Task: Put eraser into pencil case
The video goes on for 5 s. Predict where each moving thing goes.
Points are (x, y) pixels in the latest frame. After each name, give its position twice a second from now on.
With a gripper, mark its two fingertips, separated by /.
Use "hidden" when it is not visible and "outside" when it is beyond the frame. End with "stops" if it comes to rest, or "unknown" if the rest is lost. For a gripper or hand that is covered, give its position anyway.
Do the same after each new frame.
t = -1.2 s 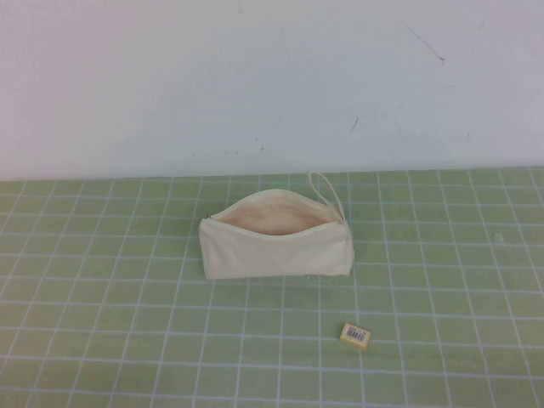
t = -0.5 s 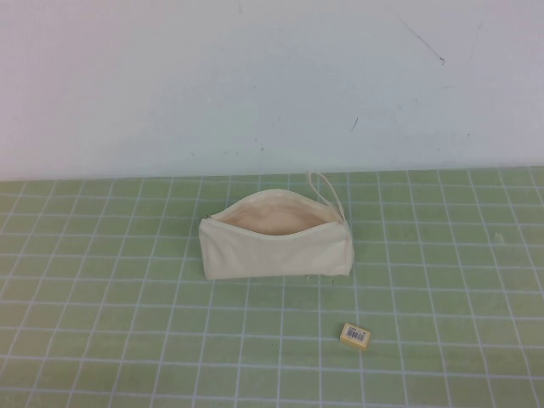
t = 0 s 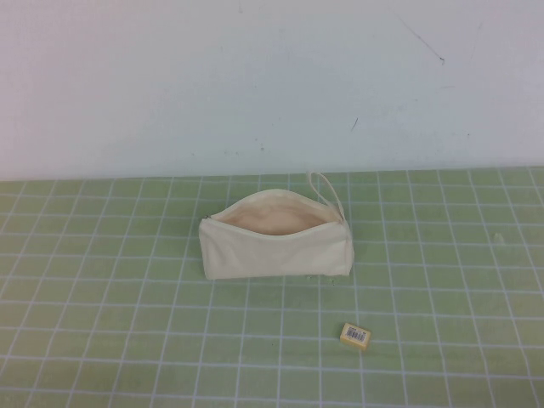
small yellow eraser: (355, 337) (355, 337) (355, 337) (355, 337) (355, 337) (346, 314) (323, 259) (299, 204) hidden hidden hidden
robot's right gripper: outside outside outside (542, 289)/(542, 289) (383, 321)/(385, 318) (346, 344)/(362, 317) (353, 342)/(362, 328) (325, 278)/(335, 266) (266, 193)/(278, 183) (254, 193)/(276, 175) (358, 152)/(359, 151)

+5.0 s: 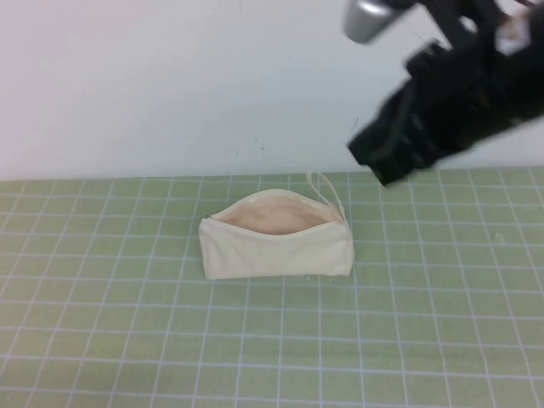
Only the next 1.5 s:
robot's right gripper: (358, 152)/(359, 151) (527, 299)/(527, 299) outside outside

